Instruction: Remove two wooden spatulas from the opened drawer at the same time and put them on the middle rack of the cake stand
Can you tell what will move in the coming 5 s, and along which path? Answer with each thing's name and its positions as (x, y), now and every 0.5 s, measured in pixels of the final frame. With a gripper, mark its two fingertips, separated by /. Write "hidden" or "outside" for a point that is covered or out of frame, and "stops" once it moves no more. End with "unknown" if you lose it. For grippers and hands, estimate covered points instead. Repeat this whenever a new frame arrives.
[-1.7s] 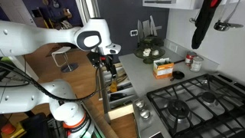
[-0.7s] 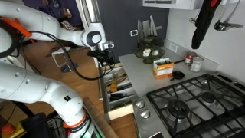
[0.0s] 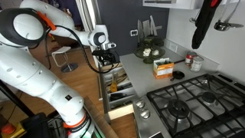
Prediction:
gripper: (113, 67)/(104, 66) (113, 69)/(104, 69) (114, 75)/(105, 75) (115, 77)/(107, 78) (116, 78)/(107, 80) (116, 80)/(108, 82) (117, 80)/(110, 82) (116, 81)/(113, 82) (116, 81)/(113, 82) (116, 80)/(113, 81) (115, 77)/(112, 77)

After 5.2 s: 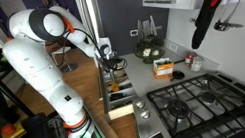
yellow wooden spatula: (114, 83) (114, 83) (114, 83) (114, 83) (114, 84) (115, 83) (116, 82) (115, 79) (114, 74) (116, 70) (118, 66)
gripper: (114, 75)/(111, 76) (114, 76)/(109, 78) (115, 78)/(107, 81) (116, 79)/(108, 82) (116, 80)/(111, 82) (114, 80)/(113, 81) (114, 80)/(113, 80) (113, 78)/(111, 79) (112, 73)/(110, 74) (112, 72)/(110, 73) (115, 63)/(114, 64)

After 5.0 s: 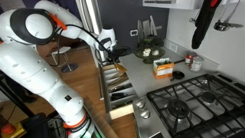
yellow wooden spatula: (118, 66) (125, 57) (130, 50) (132, 50) (136, 51) (139, 51) (140, 52) (140, 52) (141, 53) stops
gripper: (115, 63)/(114, 64) (122, 51)/(120, 52) (126, 48)/(125, 50) (127, 48)/(126, 49) (134, 48)/(132, 49) (137, 48)/(135, 49) (140, 49)/(138, 50) (141, 49)/(139, 51) (142, 50)/(140, 51) stops

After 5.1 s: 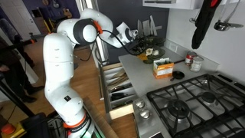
gripper: (143, 50)/(140, 52) (145, 48)/(138, 52) (143, 48)/(136, 53) (141, 49)/(133, 53) (141, 47)/(134, 52) (140, 46)/(133, 51) (139, 46)/(133, 51) (136, 46)/(129, 50) (135, 46)/(128, 50) (133, 47)/(125, 51) (135, 45)/(126, 49)

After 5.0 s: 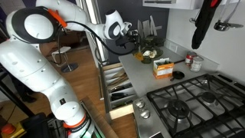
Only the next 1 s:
gripper: (135, 45)/(126, 49) (132, 45)/(123, 47) (129, 49)/(120, 49)

